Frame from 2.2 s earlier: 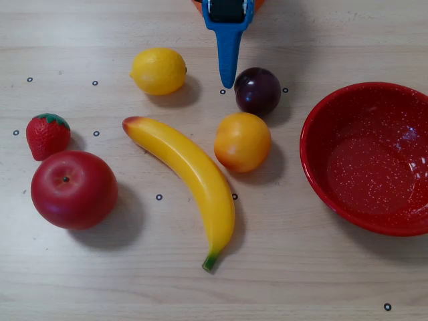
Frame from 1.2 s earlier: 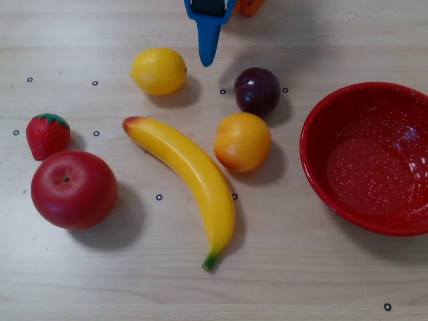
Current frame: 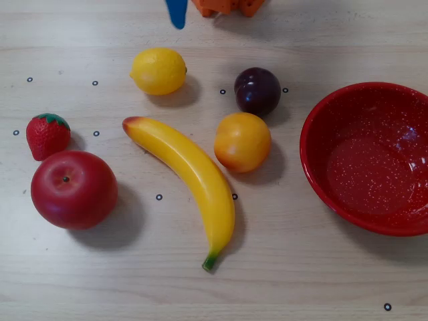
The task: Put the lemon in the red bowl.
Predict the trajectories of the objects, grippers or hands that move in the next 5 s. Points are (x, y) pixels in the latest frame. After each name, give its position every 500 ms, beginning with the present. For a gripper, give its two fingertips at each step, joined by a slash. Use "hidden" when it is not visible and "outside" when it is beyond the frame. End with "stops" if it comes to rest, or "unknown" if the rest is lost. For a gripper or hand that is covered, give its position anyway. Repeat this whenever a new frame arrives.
blue robot gripper: (180, 28)/(181, 27) (172, 50)/(174, 44) (163, 73)/(166, 62) (160, 90)/(161, 70) (163, 99)/(162, 65) (166, 107)/(162, 60) (164, 115)/(161, 58) (163, 119)/(160, 58) (163, 118)/(159, 57) (162, 114)/(158, 56) (161, 111)/(157, 55)

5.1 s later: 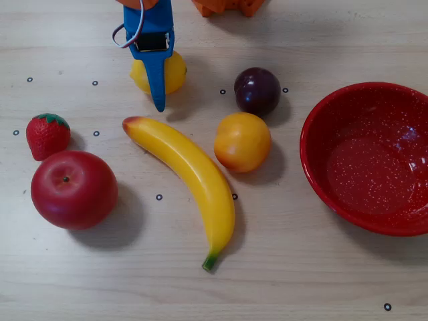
yellow lemon: (158, 71) (158, 69) (157, 68) (152, 56) (161, 48) (241, 53) (315, 81) (357, 120) (362, 134) (356, 142) (356, 140)
blue robot gripper: (160, 110)/(157, 55) (162, 108)/(158, 55) (164, 105)/(159, 55) (156, 96)/(152, 46) (155, 93)/(162, 39) (244, 98)/(242, 44) (337, 119)/(308, 75) (397, 150)/(340, 119) (374, 122)/(335, 105) (330, 81)/(321, 77) (257, 65)/(255, 64)

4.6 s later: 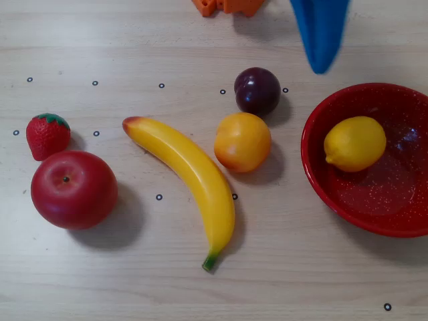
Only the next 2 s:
blue robot gripper: (322, 72)/(318, 71) (248, 68)/(247, 66) (223, 81)/(223, 78) (223, 88)/(223, 86) (223, 87)/(223, 84)

